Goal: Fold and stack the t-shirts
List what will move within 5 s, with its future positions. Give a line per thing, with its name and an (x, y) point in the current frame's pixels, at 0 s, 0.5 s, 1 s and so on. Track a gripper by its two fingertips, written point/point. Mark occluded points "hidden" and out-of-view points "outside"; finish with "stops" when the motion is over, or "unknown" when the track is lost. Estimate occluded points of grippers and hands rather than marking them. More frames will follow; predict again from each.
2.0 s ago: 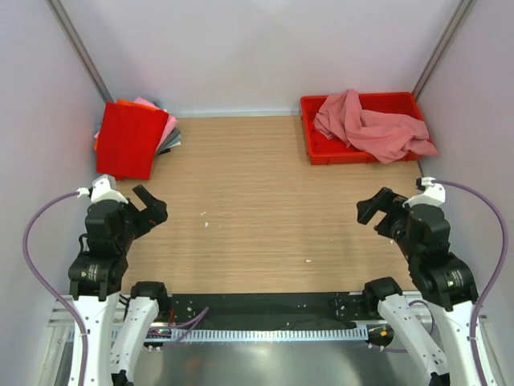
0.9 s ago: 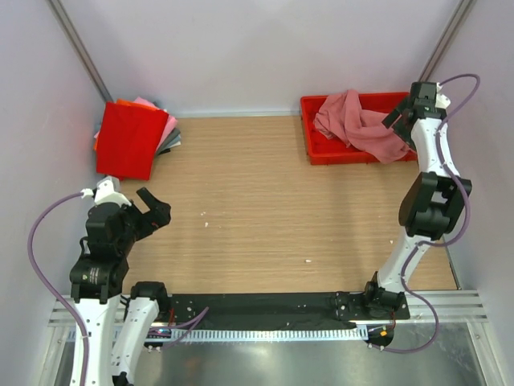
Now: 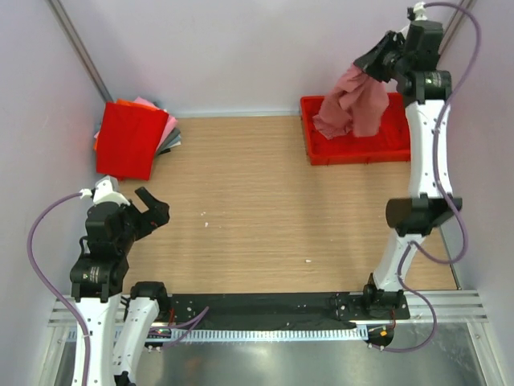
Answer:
salmon pink t-shirt: (353, 103) (330, 204) (325, 225) (325, 225) (325, 225) (302, 226) (283, 226) (279, 227) (279, 228) (272, 228) (272, 229)
robot's left gripper: (140, 218)/(167, 204) (141, 218)/(168, 204) (181, 227)/(207, 218) (243, 248)/(264, 248) (271, 256)/(274, 256) (241, 220)/(241, 220) (200, 213)/(200, 213) (195, 212)/(195, 212) (195, 212)/(195, 212) (185, 213)/(185, 213) (177, 212)/(177, 212)
robot's right gripper: (359, 62)/(360, 62) (371, 136)/(396, 153) (372, 168)/(399, 186) (360, 188)/(387, 203) (360, 191)/(388, 205) (336, 201)/(364, 211) (293, 263)/(320, 260) (297, 226)/(321, 226) (307, 222)/(315, 221) (329, 206)/(329, 206) (348, 207)/(373, 216)

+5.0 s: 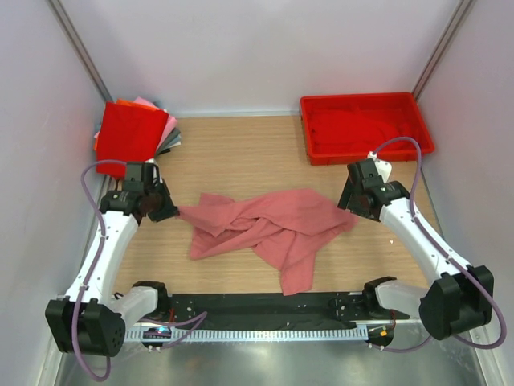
salmon pink t-shirt: (272, 229) (271, 229) (271, 229) (271, 229) (270, 229) (267, 226) (255, 230) (243, 295) (256, 263) (267, 235) (267, 235)
robot's left gripper: (178, 213)/(178, 212) (179, 213)/(180, 213) (179, 213)/(180, 213) (180, 213)/(180, 213) (180, 214)/(180, 214) (163, 189)/(164, 189) (105, 199)/(105, 199) (25, 278)/(25, 278) (163, 125)/(176, 120) (161, 155)/(188, 145) (205, 174)/(222, 166)
robot's right gripper: (346, 207)/(368, 214) (334, 230)/(341, 233) (331, 230)/(340, 233) (334, 231)/(337, 231) (338, 224)/(338, 224) (346, 178)/(346, 178) (406, 183)/(406, 183) outside (344, 152)/(355, 154) (332, 155)/(361, 162) (291, 205)/(318, 206)

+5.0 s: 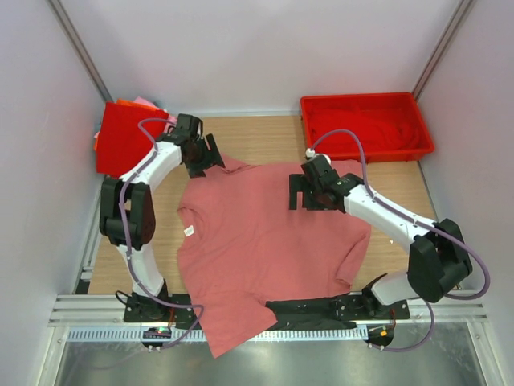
robot's left gripper: (207, 174)/(224, 166) (228, 173)/(240, 165) (233, 169)/(239, 165) (238, 149)/(239, 148) (226, 155)/(247, 145) (202, 216)/(231, 211) (196, 298)/(221, 297) (205, 332)/(230, 339) (227, 352)/(227, 352) (221, 322)/(221, 322) (219, 270)/(219, 270)
robot's right gripper: (292, 205)/(319, 206) (300, 200)/(328, 199) (304, 204)/(332, 202) (305, 205)/(333, 203) (305, 205)/(333, 203) (315, 209)/(343, 214) (329, 219)/(359, 228) (332, 221)/(363, 228) (328, 239)/(358, 246) (328, 263)/(356, 266) (346, 255)/(358, 264)

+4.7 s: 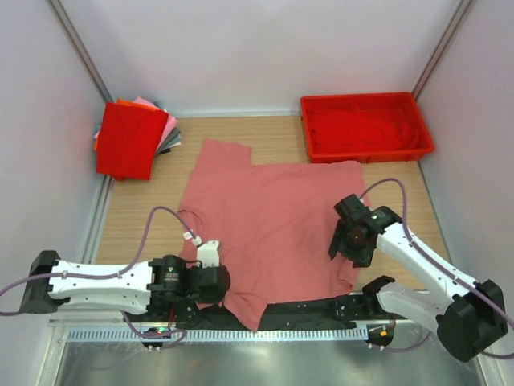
salmon pink t-shirt: (268, 228) (269, 225) (269, 223) (269, 223) (269, 223) (268, 221) (269, 217) (270, 213) (270, 210) stops
robot's left gripper: (222, 296)/(222, 296) (216, 259)/(216, 259) (218, 253)/(218, 253) (219, 251)/(219, 251) (221, 251)/(221, 251) (216, 250)/(216, 250) (202, 253)/(202, 253) (195, 253)/(195, 253) (201, 216)/(201, 216) (205, 204)/(205, 204) (205, 192)/(206, 192)
robot's right gripper: (332, 258)/(353, 265) (344, 265)/(355, 273) (335, 271)/(354, 277) (334, 283)/(348, 289) (340, 278)/(341, 278) (346, 257)/(347, 258) (360, 257)/(360, 257) (362, 251)/(363, 252) (355, 231)/(355, 232) (359, 223)/(360, 224) (351, 215)/(362, 225)

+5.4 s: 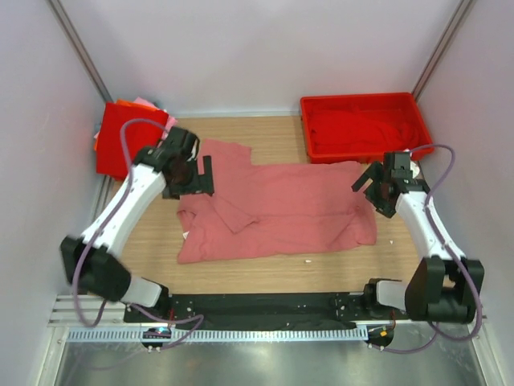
robot's left gripper: (182, 197)/(211, 193) (191, 241)/(215, 229) (194, 245)/(211, 227) (200, 236)/(201, 236) (191, 238)/(196, 233) (185, 228)/(201, 216) (202, 243)/(209, 239) (200, 257)/(206, 253) (202, 255)/(207, 252) stops
robot's right gripper: (356, 190)/(377, 209) (360, 218)/(375, 232) (365, 231)/(376, 244) (369, 235)/(370, 236) (372, 231)/(376, 237) (366, 204)/(382, 224) (276, 203)/(293, 207) (222, 224)/(238, 224) (226, 233)/(241, 232) (235, 235)/(238, 235) (236, 223)/(237, 223)

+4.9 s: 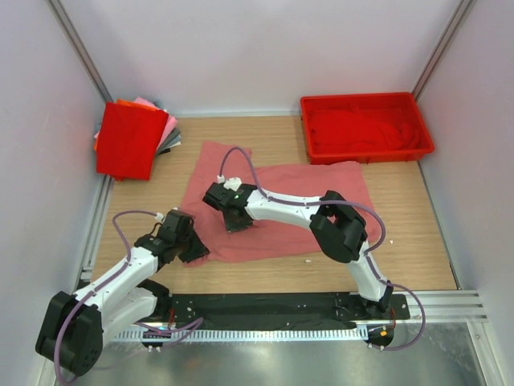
salmon pink t-shirt: (271, 208) (271, 208) (271, 208) (271, 208) (269, 210) (264, 218) stops
robot's left gripper: (203, 254)/(207, 251) (203, 254)/(207, 251) (197, 257)/(212, 248) (203, 241)/(222, 231) (199, 246)/(217, 235) (192, 258)/(211, 244) (183, 166)/(208, 154) (194, 148)/(212, 142) (193, 158)/(207, 155) (205, 160)/(205, 160) (205, 153)/(205, 153)
robot's right gripper: (237, 229)/(238, 229) (248, 206)/(253, 205) (263, 195)/(287, 192) (321, 217)/(346, 223) (310, 234)/(334, 244) (305, 248)/(330, 258) (301, 215)/(329, 221) (307, 224)/(334, 230) (309, 230)/(336, 235) (322, 209)/(348, 217) (332, 180)/(353, 188)

